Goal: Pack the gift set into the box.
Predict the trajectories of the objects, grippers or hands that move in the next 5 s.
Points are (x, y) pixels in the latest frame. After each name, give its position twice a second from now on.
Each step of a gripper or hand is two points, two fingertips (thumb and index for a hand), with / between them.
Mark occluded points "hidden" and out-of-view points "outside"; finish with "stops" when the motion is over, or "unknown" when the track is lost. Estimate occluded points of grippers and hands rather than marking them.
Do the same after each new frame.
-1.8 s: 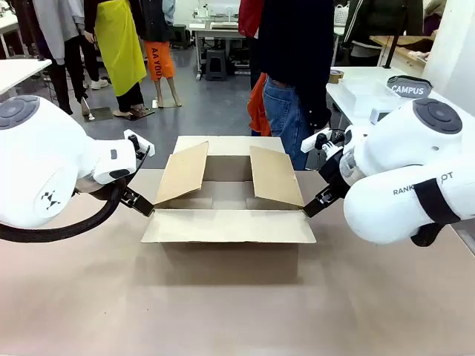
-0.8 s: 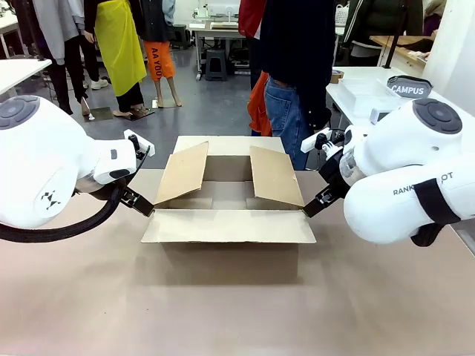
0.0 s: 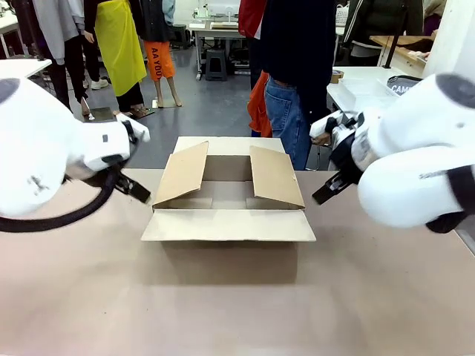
grey CAMPUS pencil case: (409, 87) (409, 87) (409, 87) (410, 88) (379, 86) (361, 85) hidden hidden hidden hidden hidden
hand on the left: (312, 142)/(320, 144) (310, 142)/(318, 145) (309, 142)/(317, 146) (305, 143)/(313, 148) (312, 143)/(320, 146) (313, 143)/(322, 146) (307, 143)/(315, 147) (301, 142)/(309, 147) (307, 142)/(315, 147) (308, 143)/(316, 147) (302, 144)/(310, 148)
hand on the right: outside outside (397, 71)/(410, 65) (401, 88)/(420, 81) (372, 82)/(387, 76) (366, 77)/(378, 72) (386, 74)/(399, 70) outside outside (370, 82)/(378, 80) (386, 76)/(397, 73)
robot's left gripper: (146, 202)/(119, 186) (74, 149)/(46, 150) outside outside (23, 147)/(16, 167) (175, 154)/(145, 155) (181, 157)/(151, 156) (202, 161)/(170, 158) (217, 155)/(184, 149) (218, 167)/(186, 158) (204, 177)/(173, 165)
robot's right gripper: (341, 182)/(316, 199) (409, 154)/(375, 155) outside outside (455, 158)/(431, 134) (315, 170)/(285, 164) (307, 175)/(279, 177) (304, 177)/(275, 177) stops

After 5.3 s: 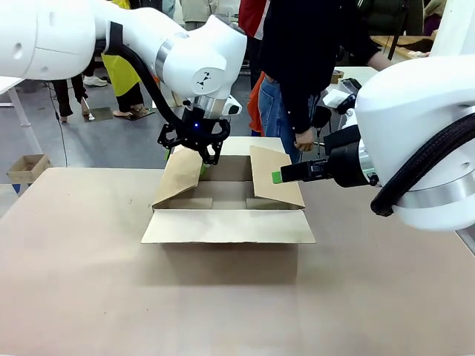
hand on the left: (295, 145)/(303, 150) (286, 145)/(295, 151) (307, 145)/(315, 149) (310, 141)/(318, 145) (291, 143)/(299, 148) outside (297, 143)/(305, 148) (299, 143)/(307, 147) stops
hand on the right: (390, 76)/(401, 75) outside (386, 76)/(398, 74) (364, 85)/(373, 82) (379, 80)/(390, 80) (361, 88)/(370, 90) outside outside outside outside outside
robot's left gripper: (201, 172)/(169, 160) (181, 159)/(147, 147) (159, 148)/(122, 141) (145, 161)/(109, 163) (140, 170)/(108, 175) stops
robot's right gripper: (304, 177)/(275, 177) (304, 177)/(275, 177) (304, 177)/(275, 177) (304, 176)/(275, 177) (301, 174)/(271, 175) (294, 184)/(265, 191) (288, 117)/(251, 126) (289, 125)/(253, 135) (273, 155)/(242, 162) (285, 158)/(255, 169) (295, 145)/(265, 158)

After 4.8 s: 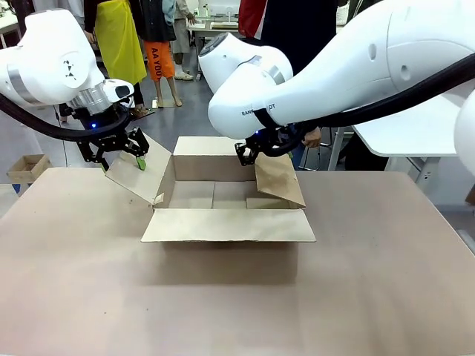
white plastic basket: hidden (369, 96) hidden (360, 99) (347, 107) (328, 119) (309, 108) (263, 100) (236, 145) (228, 174) (226, 188)
grey CAMPUS pencil case: hidden hidden hidden hidden (339, 97) (327, 110) (313, 99) (270, 92) (245, 135) (238, 166) (236, 182)
white digital clock: hidden hidden hidden hidden (328, 105) (314, 119) (301, 109) (242, 101) (215, 146) (207, 179) (206, 197)
white marker with black cap: hidden hidden hidden hidden hidden hidden hidden hidden (256, 169) (253, 189) (251, 205)
hand on the left: (302, 142)/(310, 146) outside outside (337, 88)/(335, 96) (315, 88)/(318, 102) (294, 101)/(297, 117) (279, 87)/(278, 107) (224, 76)/(210, 92) (198, 117)/(180, 129) (195, 147)/(171, 164) (198, 134)/(190, 146)
hand on the right: outside (358, 114)/(369, 115) outside (347, 74)/(356, 80) (342, 82)/(351, 88) (335, 96)/(344, 103) (336, 87)/(344, 95) (311, 85)/(315, 99) (290, 128)/(296, 140) (279, 156)/(289, 173) (268, 134)/(268, 147)
robot's right gripper: (291, 156)/(262, 168) (312, 132)/(280, 144) (343, 143)/(308, 148) (345, 171)/(312, 166) stops

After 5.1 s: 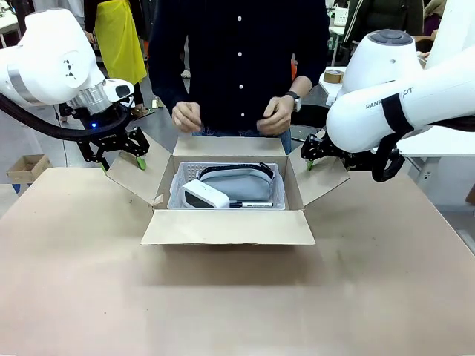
brown cardboard box: (229, 196) (229, 196) (229, 196) (229, 196) (229, 196) (229, 196) (229, 196) (229, 196) (229, 196) (227, 205) (227, 213)
hand on the left: (199, 119)/(200, 128) outside outside outside (156, 164)/(144, 168) (169, 161)/(163, 170) (182, 158)/(181, 171) (168, 179)/(154, 179) (177, 188)/(173, 214) (180, 191)/(173, 216) (198, 172)/(178, 188)
hand on the right: (265, 116)/(258, 125) (286, 156)/(290, 168) (284, 153)/(288, 165) (291, 152)/(295, 163) (306, 143)/(313, 153) (294, 147)/(298, 157) (282, 152)/(283, 160) (283, 153)/(289, 166) (270, 157)/(280, 160) (247, 166)/(263, 165) (260, 192)/(278, 206)
robot's left gripper: (142, 168)/(109, 172) (141, 159)/(109, 167) (49, 121)/(44, 152) (16, 138)/(30, 173) (19, 126)/(30, 162) stops
robot's right gripper: (344, 172)/(311, 166) (346, 163)/(312, 156) (409, 133)/(391, 100) (436, 160)/(435, 121) (433, 145)/(429, 105) stops

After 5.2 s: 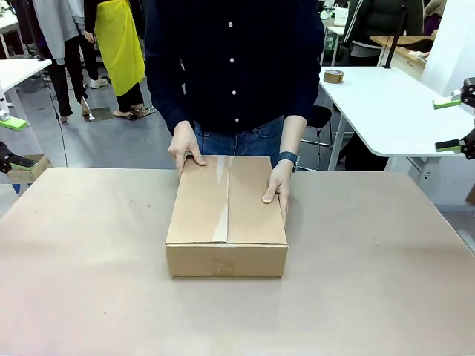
hand on the left: (205, 164)/(180, 177) (205, 165)/(179, 182) (207, 168)/(177, 185) (207, 168)/(177, 185) (207, 168)/(177, 185) (207, 168)/(177, 185) (207, 168)/(177, 185) (209, 168)/(180, 183) (217, 163)/(196, 177) (225, 159)/(212, 171) (237, 153)/(232, 163)
hand on the right: (266, 202)/(284, 222) (262, 177)/(278, 197) (260, 171)/(277, 190) (260, 171)/(277, 190) (260, 171)/(277, 190) (260, 171)/(277, 190) (260, 171)/(277, 190) (262, 170)/(277, 188) (267, 166)/(278, 180) (272, 162)/(280, 172) (284, 143)/(291, 148)
robot's left gripper: (20, 130)/(30, 166) (22, 130)/(33, 166) (132, 148)/(142, 155) (144, 162)/(151, 159) (184, 157)/(177, 139) (188, 208)/(193, 183) (195, 210)/(197, 185) (199, 210)/(202, 187) stops
robot's right gripper: (434, 147)/(431, 107) (423, 147)/(418, 109) (292, 169)/(282, 159) (297, 163)/(292, 162) (264, 174)/(271, 195) (248, 178)/(251, 196) (252, 185)/(255, 202) (260, 181)/(262, 199) stops

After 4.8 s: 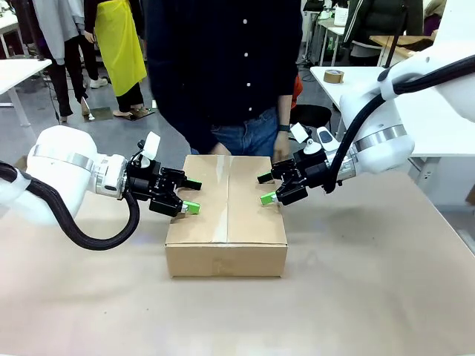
roll of brown tape: (333, 76) (334, 76) (334, 76) (332, 75) (278, 90) (241, 98) (237, 112) (233, 125) (229, 136) (230, 140) (231, 145)
hand on the left: (230, 156)/(221, 168) (248, 149)/(248, 155) (266, 141)/(274, 143) (303, 101)/(299, 108) (260, 99)/(260, 104) (230, 90)/(224, 95) (232, 151)/(228, 160) (234, 213)/(233, 224) (234, 264)/(232, 279) (242, 244)/(231, 269) (254, 218)/(235, 254)
hand on the right: (275, 160)/(281, 167) (298, 118)/(308, 120) (320, 76)/(335, 73) (330, 74)/(337, 71) (279, 86)/(284, 89) (249, 99)/(239, 79) (241, 110)/(232, 98) (233, 122)/(224, 117) (227, 131)/(217, 132) (227, 136)/(218, 137) (227, 141)/(221, 143)

